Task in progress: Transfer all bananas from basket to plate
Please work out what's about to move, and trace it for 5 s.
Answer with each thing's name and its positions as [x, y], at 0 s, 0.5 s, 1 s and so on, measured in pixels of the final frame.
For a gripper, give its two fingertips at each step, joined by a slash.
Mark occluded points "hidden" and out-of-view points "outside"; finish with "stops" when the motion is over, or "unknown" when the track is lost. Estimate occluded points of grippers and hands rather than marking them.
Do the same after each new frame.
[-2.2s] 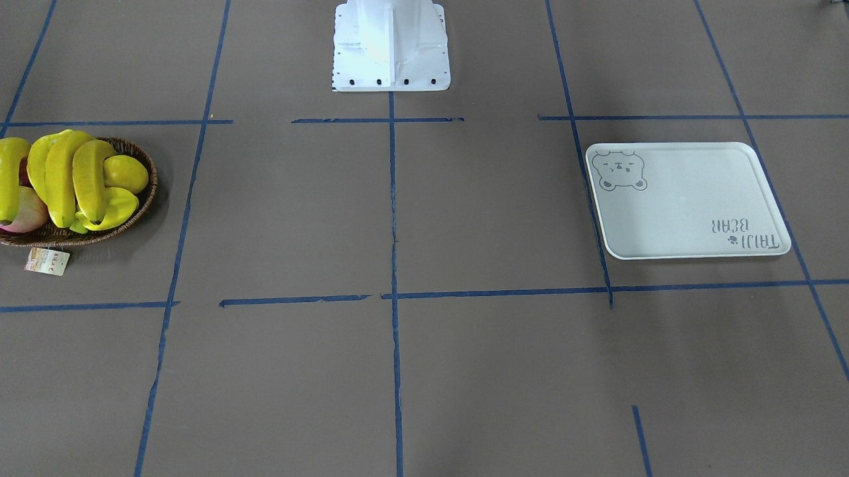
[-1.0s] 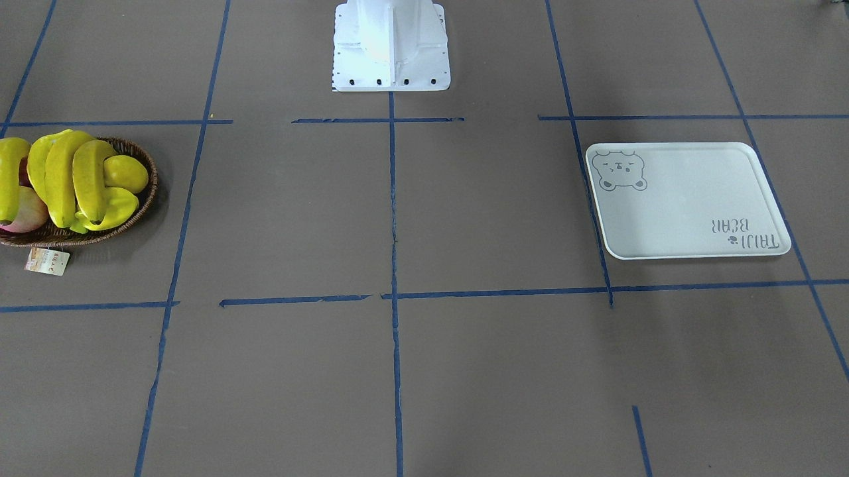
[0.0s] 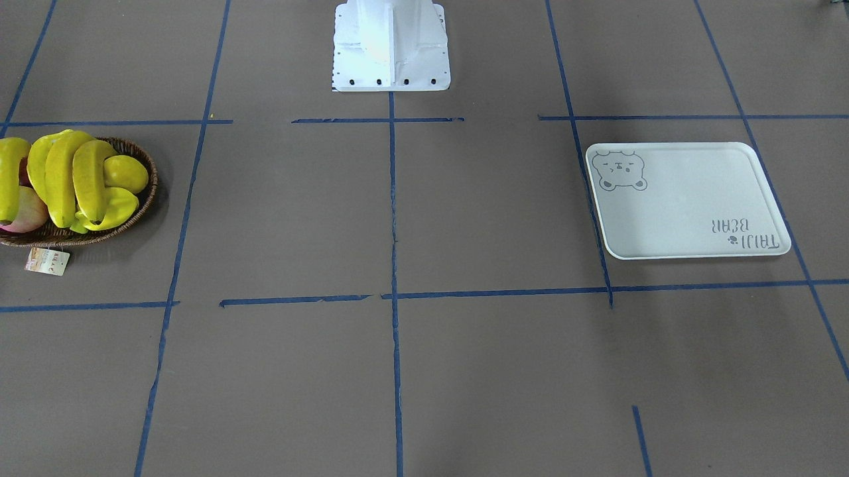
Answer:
robot's right gripper: outside outside outside outside outside [14, 145]/outside [23, 157]/outside [25, 159]/outside [26, 161]/outside [19, 160]/outside outside

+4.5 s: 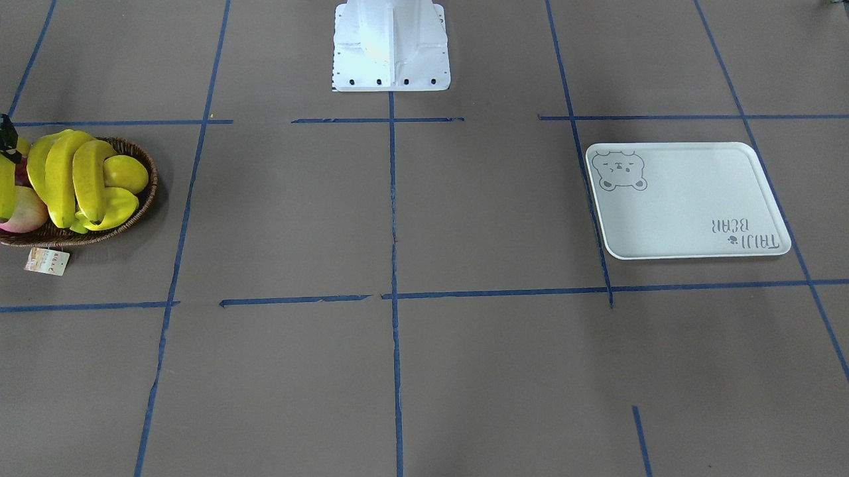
yellow banana: [4, 176] hidden hidden hidden hidden [256, 170] [295, 150] [350, 122] [365, 120] [380, 117] [384, 116]
robot's left gripper: outside outside outside outside [809, 200]/[771, 190] [668, 235]/[628, 231] [563, 228]/[528, 221] [456, 179]/[427, 167] [402, 138]/[372, 123] [390, 128]/[362, 112] [381, 129]/[368, 122]
robot's right gripper: [20, 161]/outside outside outside outside [130, 165]/[106, 172] [249, 155]/[228, 162] [317, 124]/[298, 134] [367, 96]/[349, 109] [394, 88]/[376, 102] stops

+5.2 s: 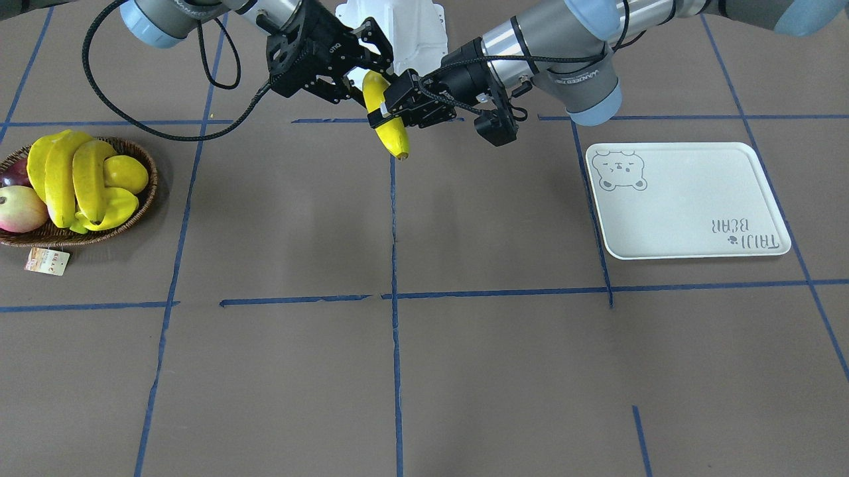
yellow banana: [385, 115] [401, 126] [496, 145] [601, 166] [707, 187] [729, 196] [732, 203] stops
robot's left gripper: [382, 129]/[369, 123] [396, 139]/[383, 133] [477, 195]/[463, 195] [624, 208]/[608, 210] [723, 208]/[707, 212] [741, 209]/[726, 214] [749, 205]/[723, 211] [756, 197]/[718, 203] [748, 199]/[713, 204] stops
robot's right gripper: [399, 86]/[373, 105] [401, 76]/[359, 107] [373, 80]/[328, 108] [344, 96]/[297, 118] [333, 104]/[286, 124] [332, 105]/[285, 125] [328, 106]/[281, 126] [265, 118]/[217, 130] [176, 130]/[124, 139] [139, 135]/[84, 147] [120, 148]/[66, 159]

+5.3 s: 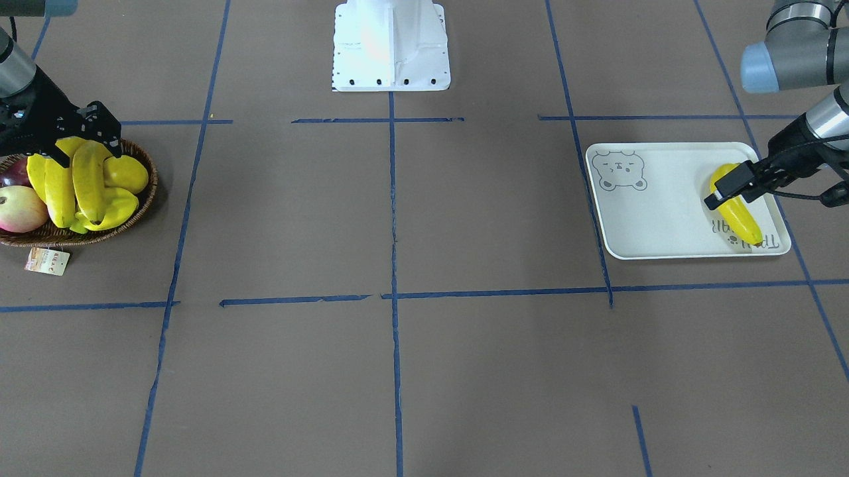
yellow banana: [90, 179] [90, 179] [90, 179] [90, 179] [90, 179] [93, 178] [97, 175] [105, 164] [113, 151] [205, 145] [293, 137]
robot's left gripper: [741, 200]/[707, 206] [741, 200]/[706, 206] [741, 198]/[706, 204] [741, 197]/[707, 203] [741, 197]/[707, 203] [741, 197]/[707, 203] [741, 197]/[707, 202] [741, 197]/[707, 202] [740, 197]/[706, 203] [727, 202]/[693, 207] [626, 203]/[592, 204]
robot's right gripper: [120, 154]/[71, 164] [115, 159]/[69, 168] [112, 165]/[70, 172] [110, 168]/[71, 174] [108, 170]/[76, 175] [104, 172]/[81, 176] [108, 168]/[86, 172] [112, 146]/[90, 152] [122, 137]/[102, 144] [211, 137]/[191, 146] [317, 123]/[296, 131]

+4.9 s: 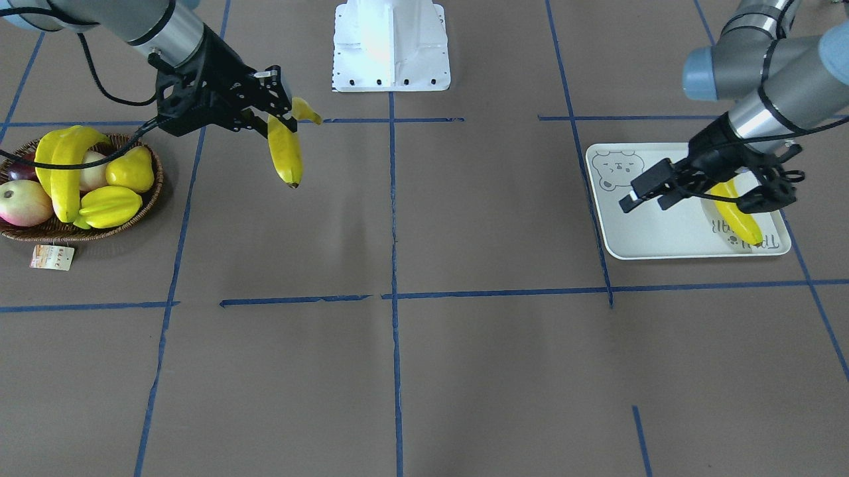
yellow banana: [285, 140] [323, 126] [361, 111] [384, 103] [390, 101] [392, 101] [394, 101] [454, 123] [558, 161] [636, 187] [661, 186]
robot's left gripper: [655, 206]/[621, 208] [549, 177]/[517, 174] [462, 143]/[428, 135] [415, 128]/[378, 115] [400, 121]/[367, 109] [387, 113]/[374, 107] [388, 111]/[374, 105] [424, 152]/[410, 151] [541, 201]/[527, 203] [650, 205]/[636, 208] [676, 197]/[663, 202]
robot's right gripper: [299, 127]/[279, 135] [358, 108]/[337, 117] [382, 94]/[362, 104] [396, 83]/[375, 93] [399, 79]/[379, 90] [400, 80]/[377, 91] [409, 65]/[362, 88] [403, 61]/[356, 85] [385, 76]/[338, 98] [372, 88]/[325, 107] [368, 94]/[321, 111]

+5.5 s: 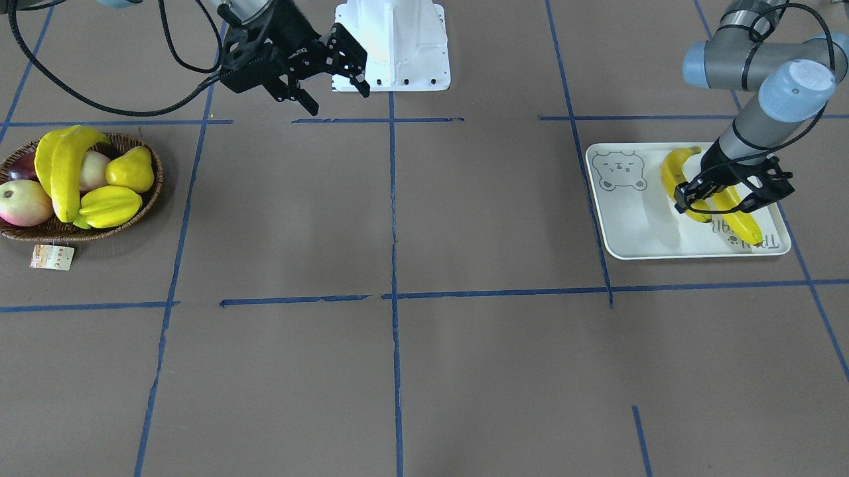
robot's left gripper: [691, 205]/[678, 210] [704, 207]/[682, 213] [714, 198]/[676, 207] [686, 190]/[650, 196] [604, 181]/[566, 184] [553, 172]/[514, 172] stops
robot's right gripper: [367, 94]/[320, 111] [367, 95]/[320, 112] [354, 93]/[307, 110] [266, 108]/[220, 118] [191, 111]/[143, 118] [124, 116]/[74, 123] [89, 127]/[40, 134] [88, 132]/[40, 137] [104, 132]/[57, 136] [98, 131]/[51, 134] [90, 138]/[55, 139]

